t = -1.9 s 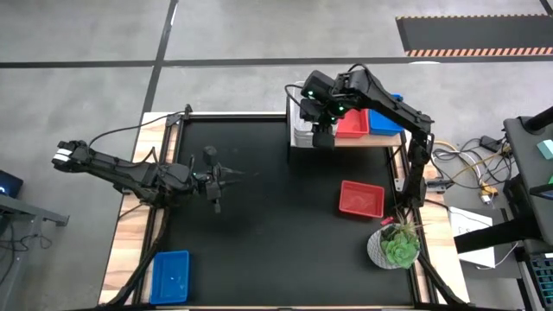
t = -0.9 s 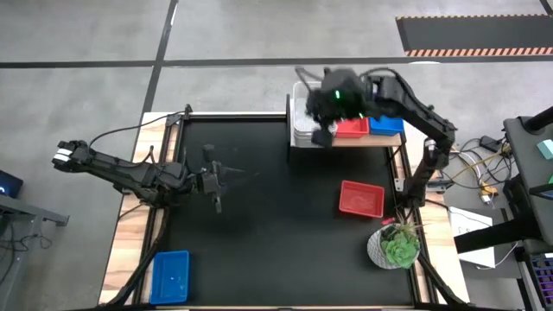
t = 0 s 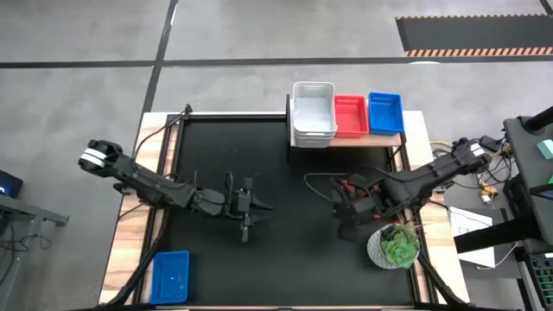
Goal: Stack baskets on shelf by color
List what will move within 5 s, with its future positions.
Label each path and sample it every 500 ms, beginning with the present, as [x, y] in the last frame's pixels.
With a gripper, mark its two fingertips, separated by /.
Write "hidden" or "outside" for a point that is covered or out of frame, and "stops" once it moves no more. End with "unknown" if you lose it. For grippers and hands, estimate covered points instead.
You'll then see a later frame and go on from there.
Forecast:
red plastic basket: [361, 200] [361, 200] [361, 200] [360, 199] [355, 198] [350, 196] [346, 169] [342, 141] [339, 114] [349, 113] [357, 111]
left gripper: [275, 208]/[272, 217] [276, 207]/[274, 215] [276, 202]/[275, 211] [274, 199]/[274, 209] [270, 197]/[269, 204] [265, 195]/[264, 199] [265, 198]/[264, 204] [264, 201]/[263, 209] stops
right gripper: [335, 205]/[341, 213] [335, 200]/[344, 208] [335, 198]/[346, 204] [335, 200]/[344, 203] [332, 201]/[339, 203] [329, 201]/[333, 203] [336, 180]/[339, 182] [342, 159]/[345, 161] [349, 137]/[351, 140] [354, 134]/[356, 137] [356, 130]/[357, 134]

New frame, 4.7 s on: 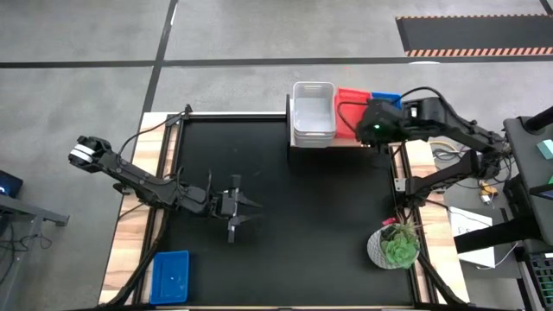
left gripper: [264, 206]/[262, 216] [262, 201]/[261, 211] [263, 200]/[262, 209] [263, 200]/[262, 209] [263, 201]/[263, 210] [263, 208]/[262, 217] [241, 231]/[237, 238] [206, 262]/[196, 265] [192, 276]/[181, 278] [188, 276]/[185, 276] [192, 272]/[188, 273]
right gripper: [356, 133]/[358, 136] [356, 129]/[357, 132] [352, 127]/[353, 130] [352, 127]/[353, 133] [353, 127]/[354, 135] [346, 134]/[347, 143] [340, 146]/[341, 155] [339, 158]/[339, 168] [339, 163]/[339, 174] stops

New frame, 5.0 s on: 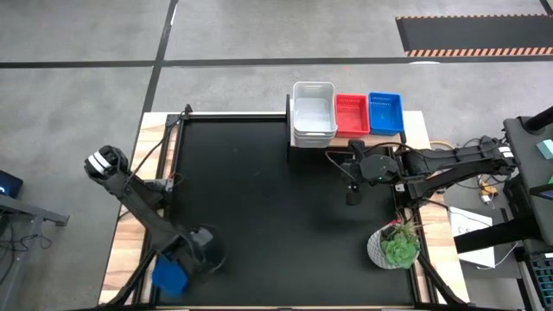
blue plastic basket: [174, 270] [235, 228] [258, 204] [257, 207] [257, 208] [257, 209] [254, 210] [254, 207] [253, 203] stops
left gripper: [192, 272]/[188, 273] [238, 238]/[236, 239] [256, 216]/[254, 218] [255, 219]/[253, 221] [258, 211]/[255, 216] [259, 196]/[255, 206] [246, 178]/[245, 191] [243, 176]/[243, 187] stops
right gripper: [339, 164]/[339, 175] [335, 169]/[335, 180] [327, 177]/[328, 187] [312, 187]/[315, 198] [293, 200]/[296, 209] [276, 208]/[280, 216] [268, 214]/[275, 221] [266, 212]/[273, 218] stops

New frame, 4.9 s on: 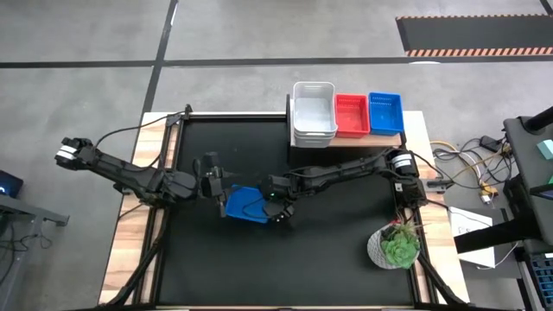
blue plastic basket: [249, 205] [249, 204] [257, 196] [269, 200] [307, 149] [342, 122] [383, 109] [398, 112] [389, 107] [380, 103] [379, 104]
right gripper: [263, 209]/[270, 215] [264, 208]/[270, 213] [266, 206]/[269, 209] [281, 206]/[283, 209] [318, 161]/[319, 163] [350, 137]/[350, 140] [385, 122]/[386, 125] [405, 124]/[406, 127] [392, 123]/[393, 125] [381, 119]/[382, 122] [377, 121]/[378, 124]

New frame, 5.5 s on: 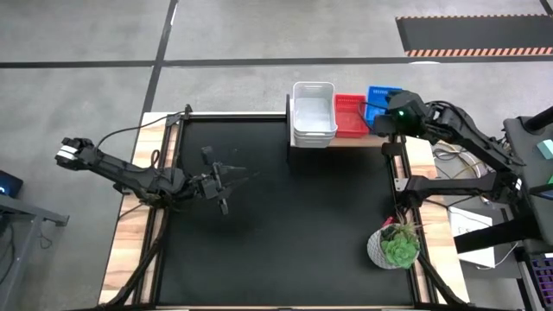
left gripper: [246, 168]/[248, 178] [247, 168]/[248, 178] [247, 168]/[249, 178] [247, 168]/[249, 178] [247, 168]/[249, 178] [247, 168]/[249, 178] [230, 178]/[231, 184] [217, 187]/[216, 189] [216, 189]/[215, 191] stops
right gripper: [377, 127]/[378, 130] [378, 127]/[378, 130] [378, 127]/[379, 131] [379, 127]/[380, 131] [378, 126]/[379, 132] [377, 125]/[379, 134] [361, 140]/[362, 146] [351, 154]/[351, 158] [354, 160]/[354, 163] [357, 166]/[357, 168] [358, 159]/[358, 162]

